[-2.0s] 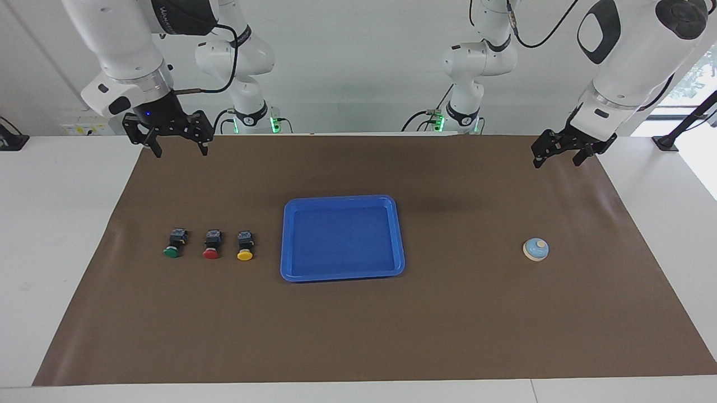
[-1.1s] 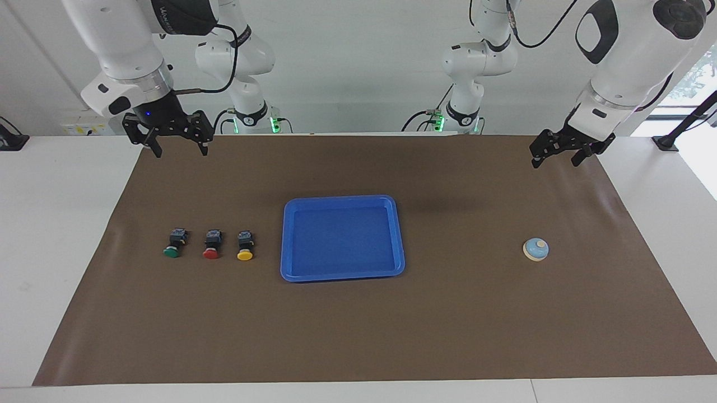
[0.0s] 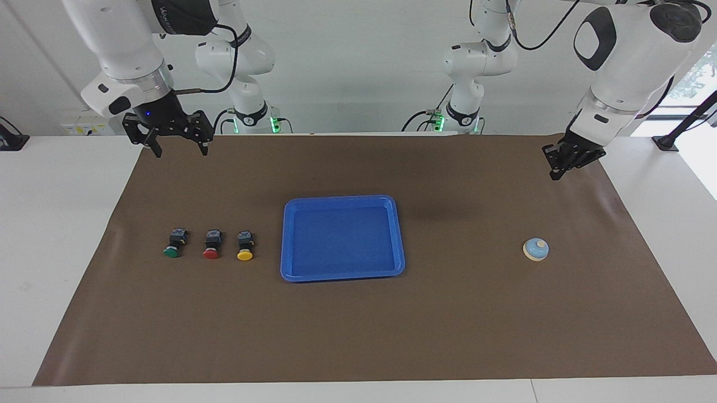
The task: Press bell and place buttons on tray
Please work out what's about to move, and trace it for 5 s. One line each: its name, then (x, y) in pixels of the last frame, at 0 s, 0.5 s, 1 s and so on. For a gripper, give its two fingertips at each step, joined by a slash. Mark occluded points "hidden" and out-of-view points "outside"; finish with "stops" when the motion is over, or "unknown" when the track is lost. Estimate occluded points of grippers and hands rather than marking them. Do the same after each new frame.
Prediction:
robot's left gripper: (557, 175)/(557, 175) (559, 192)/(559, 192) (575, 209)/(575, 209) (571, 222)/(571, 222) (570, 233)/(570, 233) (554, 243)/(555, 243) (549, 244)/(550, 244) (556, 213)/(578, 210) (552, 160)/(587, 157) (540, 156)/(576, 155) (543, 155)/(580, 153)
robot's right gripper: (160, 153)/(203, 152) (160, 153)/(203, 152) (160, 153)/(203, 152) (160, 153)/(203, 152) (160, 153)/(203, 152) (160, 153)/(203, 152) (160, 153)/(203, 152) (160, 153)/(203, 152) (160, 153)/(203, 152) (156, 153)/(199, 152) (132, 170)/(174, 170)

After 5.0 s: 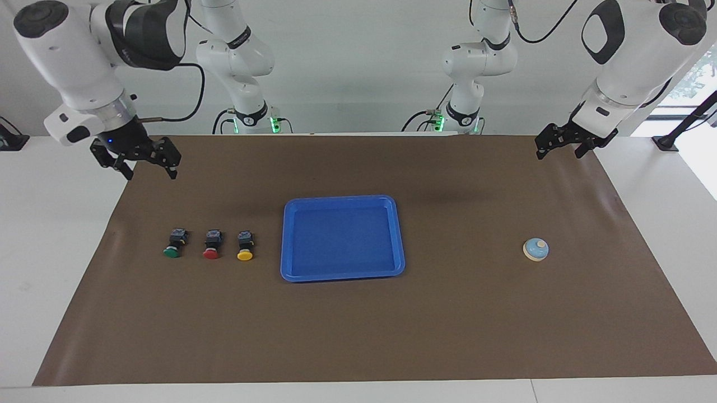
green push button: (175, 243) (175, 243) (175, 243) (175, 243) (175, 243) (177, 246) (246, 244) (307, 243) stops
robot's right gripper: (131, 174)/(172, 174) (129, 232)/(166, 230) (151, 230)/(184, 228) (153, 231)/(184, 230) (163, 240)/(187, 241) (172, 244)/(185, 245) (253, 240)/(268, 241) (302, 243)/(315, 243) (294, 238)/(320, 238) (243, 239)/(277, 238) (196, 244)/(229, 242)

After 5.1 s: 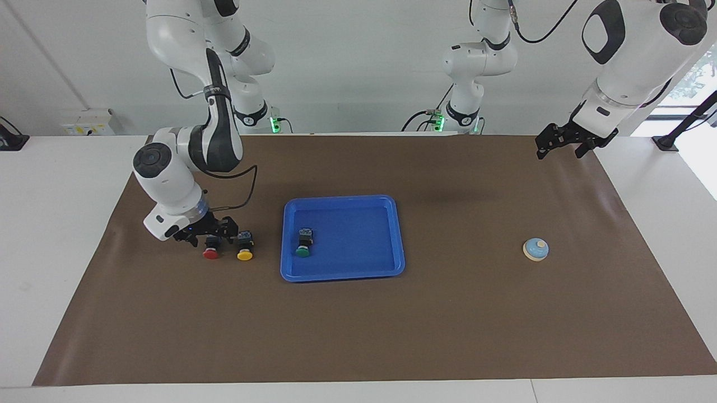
red push button: (212, 244) (212, 244) (212, 244) (216, 247) (289, 236) (334, 238) (337, 242) stops
robot's right gripper: (196, 243)/(229, 241) (188, 245)/(220, 242) (196, 243)/(226, 240) (209, 247)/(223, 245) (277, 235)/(292, 234) (333, 236)/(346, 237) (328, 239)/(345, 240) (281, 238)/(314, 238) (228, 247)/(261, 243) (231, 247)/(261, 242) (239, 247)/(254, 244)

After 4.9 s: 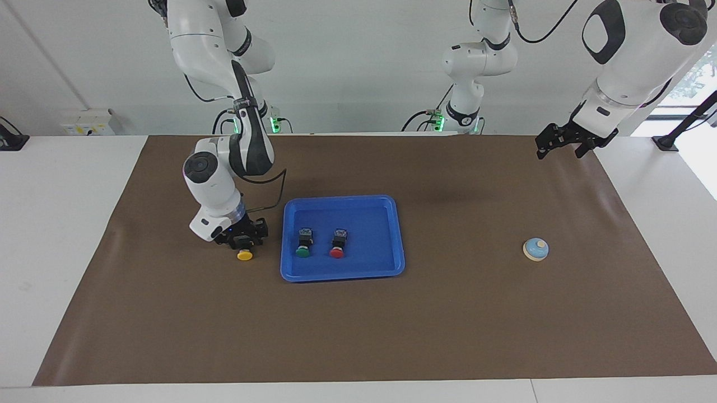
yellow push button: (245, 245) (244, 245) (339, 229) (363, 236) stops
robot's left gripper: (544, 155)/(580, 152) (544, 155)/(580, 152) (544, 155)/(580, 152) (544, 155)/(580, 152) (544, 155)/(580, 152) (544, 155)/(580, 152) (544, 155)/(580, 152) (544, 155)/(580, 152) (544, 155)/(580, 152) (542, 155)/(578, 153) (559, 165)/(565, 164)
robot's right gripper: (237, 247)/(257, 244) (246, 241)/(261, 240) (339, 226)/(354, 227) (357, 234)/(371, 235) (359, 237)/(373, 237) (337, 221)/(370, 221) (237, 166)/(277, 162) (166, 152)/(206, 152) (157, 153)/(196, 154) stops

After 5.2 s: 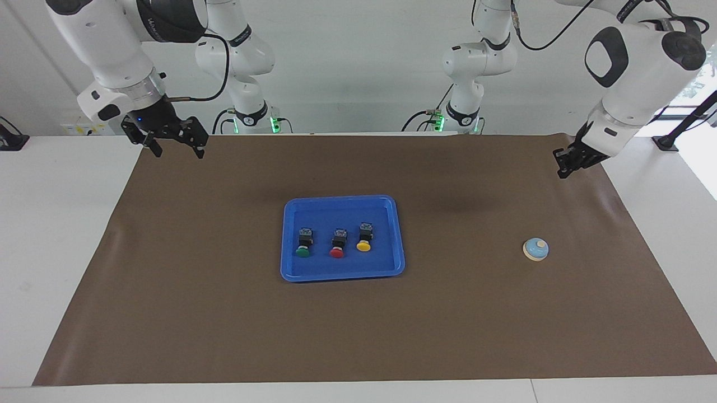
robot's left gripper: (566, 177)/(566, 177) (553, 233)/(554, 233) (545, 241)/(545, 241) (546, 237)/(547, 237) (553, 202)/(573, 200) (550, 158)/(584, 155) (539, 158)/(574, 156) stops

